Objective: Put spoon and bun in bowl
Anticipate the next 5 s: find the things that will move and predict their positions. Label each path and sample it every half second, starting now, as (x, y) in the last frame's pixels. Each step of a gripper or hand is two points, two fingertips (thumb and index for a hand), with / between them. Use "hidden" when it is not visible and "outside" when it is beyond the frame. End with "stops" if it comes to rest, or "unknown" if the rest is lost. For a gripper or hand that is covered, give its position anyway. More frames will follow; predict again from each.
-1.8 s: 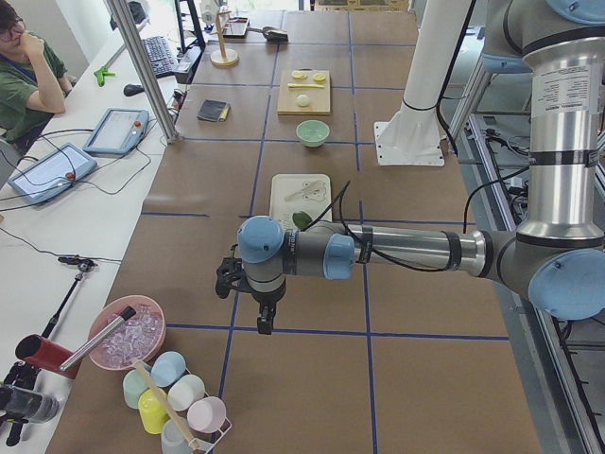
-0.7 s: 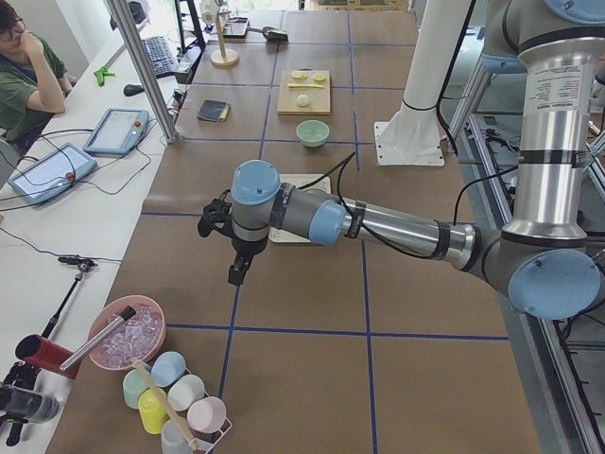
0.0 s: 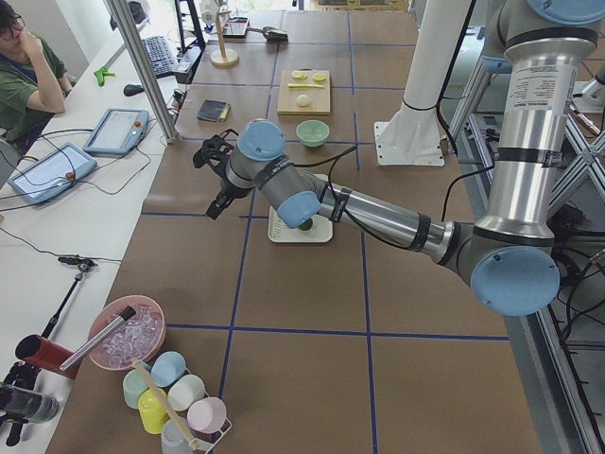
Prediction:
white spoon: hidden hidden (303, 191) (303, 191) (303, 191) (303, 191) (303, 191) (303, 189) (301, 167) (298, 145) (299, 137)
left gripper: (210, 219)/(216, 213) (244, 207)/(249, 202) (276, 197)/(280, 192) (284, 198)/(290, 192) (292, 198)/(299, 193) (296, 198)/(302, 193) (297, 197)/(302, 194) (298, 194)/(301, 192) (297, 172)/(300, 169) (295, 150)/(298, 147) (297, 140)/(300, 136)

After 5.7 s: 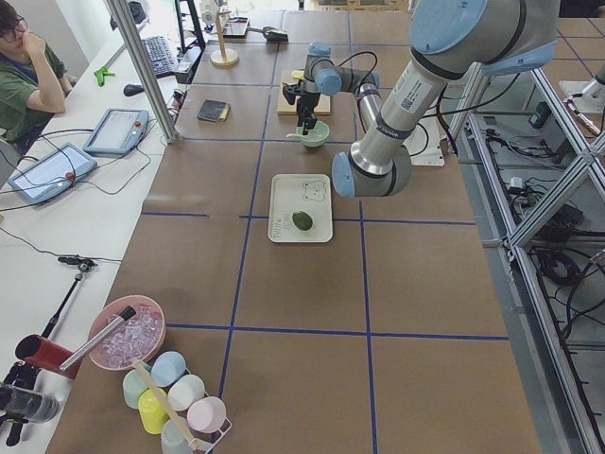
white round bun: hidden hidden hidden (302, 99) (302, 99) (302, 99) (302, 99) (302, 99) (305, 107) (309, 116) (311, 124)
left gripper: (301, 135)/(305, 131) (270, 161)/(275, 155) (239, 186)/(244, 178) (223, 224)/(227, 215) (253, 300)/(257, 292) (270, 336)/(274, 328) stops
right gripper: outside outside outside outside (292, 52)/(294, 49) (298, 75)/(301, 71) (303, 92)/(305, 88) (306, 103)/(307, 98) (308, 111)/(309, 106) (310, 119)/(311, 114) (312, 123)/(313, 119)
person's hand: (21, 40)/(24, 33) (21, 40)/(24, 33) (21, 40)/(24, 33) (20, 40)/(23, 33) (16, 40)/(20, 30) (21, 37)/(24, 23) (20, 36)/(20, 22) (15, 37)/(13, 23) (17, 38)/(13, 24) stops

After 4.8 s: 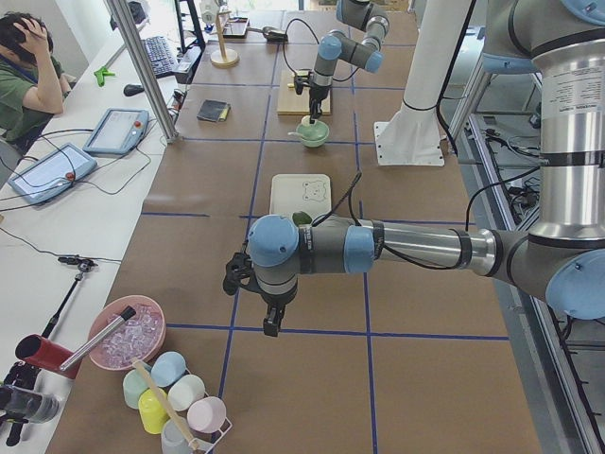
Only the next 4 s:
right gripper: (312, 124)/(313, 119) (311, 122)/(313, 117) (302, 113)/(305, 108) outside outside outside outside outside outside
person's hand: (23, 39)/(17, 26) (24, 40)/(19, 26) (25, 41)/(20, 26) (24, 41)/(20, 26) (24, 41)/(19, 26) (23, 41)/(20, 25) (21, 38)/(24, 25) (23, 37)/(28, 25) (29, 38)/(32, 26)

